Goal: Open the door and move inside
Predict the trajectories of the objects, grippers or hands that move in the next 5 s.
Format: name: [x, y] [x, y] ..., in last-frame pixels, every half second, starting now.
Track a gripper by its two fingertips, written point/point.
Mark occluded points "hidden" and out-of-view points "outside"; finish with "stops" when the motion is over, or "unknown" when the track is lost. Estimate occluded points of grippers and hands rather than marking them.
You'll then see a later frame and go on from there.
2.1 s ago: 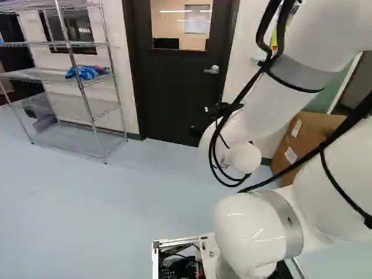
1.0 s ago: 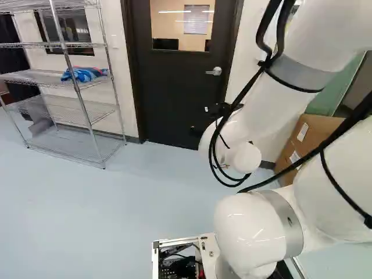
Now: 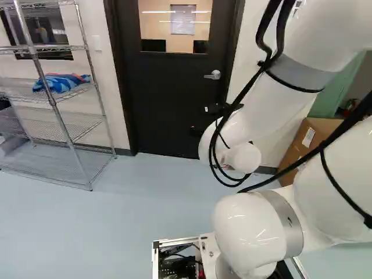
black door with window: [171, 74] [160, 77] [149, 81] [144, 85] [150, 88] [153, 89] stops
robot's right gripper: [193, 126]/[218, 125] [193, 126]/[218, 125] [193, 126]/[218, 125] [193, 126]/[218, 125] [193, 126]/[218, 125] [193, 126]/[218, 125] [192, 125]/[217, 124] [192, 121]/[216, 120] [191, 113]/[216, 112] [191, 105]/[215, 104] [191, 96]/[215, 96]

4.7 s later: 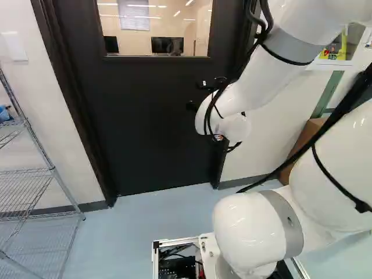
robot's right gripper: [191, 101]/[215, 101] [190, 93]/[215, 93] [191, 85]/[215, 85] [190, 78]/[215, 76] [191, 76]/[215, 74] [190, 80]/[213, 79] [189, 86]/[211, 85] [188, 92]/[210, 91] [188, 98]/[209, 97] [190, 104]/[210, 103] [190, 106]/[212, 104]

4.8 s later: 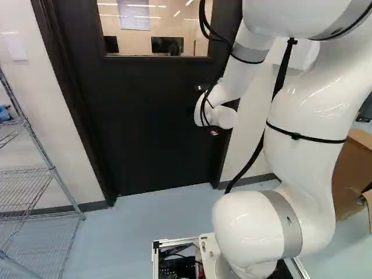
robot's right gripper: [190, 106]/[211, 105] [191, 103]/[212, 101] [191, 97]/[213, 96] [192, 91]/[214, 89] [192, 84]/[215, 83] [193, 82]/[215, 80] [193, 83]/[215, 82] [193, 89]/[215, 88] [193, 95]/[214, 94] [193, 99]/[213, 98] [190, 101]/[209, 99]

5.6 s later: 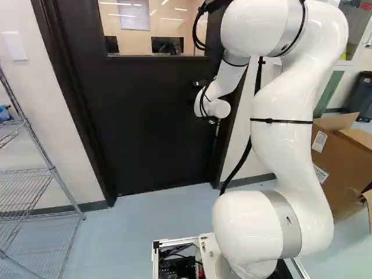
black door with window: [153, 89] [152, 88] [151, 87] [150, 87] [148, 86] [146, 85] [145, 85] stops
robot's right gripper: [189, 100]/[208, 97] [188, 98]/[206, 96] [186, 96]/[204, 94] [183, 95]/[200, 92] [182, 93]/[198, 91] [180, 92]/[196, 91] [177, 91]/[193, 90] [174, 89]/[190, 90] [174, 89]/[190, 90] [176, 91]/[192, 92] [177, 93]/[194, 94]

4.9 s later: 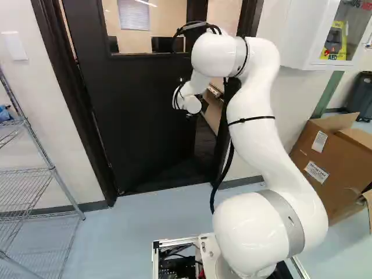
robot's right gripper: [176, 92]/[194, 93] [178, 94]/[196, 96] [179, 97]/[198, 98] [182, 99]/[202, 101] [186, 102]/[206, 103] [188, 106]/[209, 106] [190, 110]/[212, 109] [191, 112]/[214, 111] stops

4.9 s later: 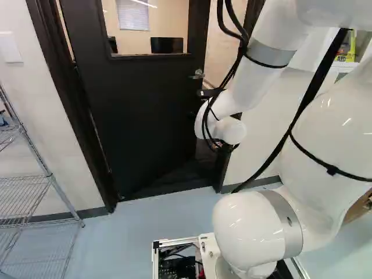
black door with window: [142, 85] [131, 89] [120, 94] [128, 98] [138, 101] [145, 103] [145, 103] [145, 103] [145, 103] [144, 103] [142, 102]
robot's right gripper: [191, 112]/[214, 111] [191, 112]/[214, 111] [191, 112]/[214, 111] [191, 112]/[214, 111] [191, 112]/[214, 111] [191, 112]/[214, 111] [190, 112]/[213, 111] [189, 110]/[211, 110] [187, 109]/[209, 110] [184, 108]/[206, 110] [179, 108]/[202, 110]

